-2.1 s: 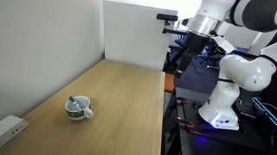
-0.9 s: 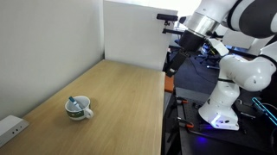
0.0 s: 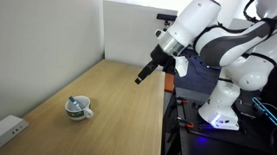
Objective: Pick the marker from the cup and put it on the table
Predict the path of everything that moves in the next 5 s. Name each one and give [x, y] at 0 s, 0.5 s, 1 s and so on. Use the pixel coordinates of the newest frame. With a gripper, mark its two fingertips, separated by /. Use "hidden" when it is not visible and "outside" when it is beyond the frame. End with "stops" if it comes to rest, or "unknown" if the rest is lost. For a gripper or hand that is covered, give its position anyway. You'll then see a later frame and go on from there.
gripper: [144, 74]/[137, 82] [133, 74]/[124, 82] [120, 77]/[110, 85] [110, 81]/[99, 89] [109, 81]/[98, 90] [107, 84]/[96, 93] [100, 89]/[88, 97] [94, 92]/[80, 100] [90, 92]/[76, 100] [91, 93]/[77, 100] [89, 96]/[75, 103]

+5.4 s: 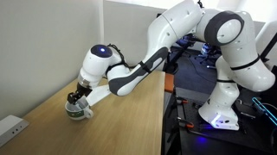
green and white marker: [77, 105] [77, 105] [77, 106] [77, 106] [77, 106] [73, 104] [73, 98] [77, 87] [83, 77] [97, 71] [108, 73]
gripper: [85, 96]/[73, 103] [85, 98]/[75, 104] [83, 99]/[74, 106] [81, 101]/[72, 108] [77, 104]/[74, 107] [74, 103]/[71, 105] [70, 99]/[67, 101] [73, 89]/[70, 90] [83, 75]/[80, 76] [97, 68]/[94, 68] [110, 71]/[107, 71]

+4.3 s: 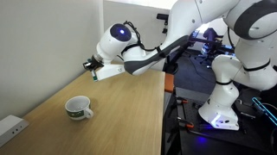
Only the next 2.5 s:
green and white marker: [93, 71] [105, 72] [114, 76] [121, 79] [121, 90] [121, 98]
gripper: [93, 69]/[90, 70] [106, 70]/[103, 70] [117, 73]/[114, 74] [122, 77]/[119, 77] [122, 78]/[119, 78] [126, 78]/[115, 79]

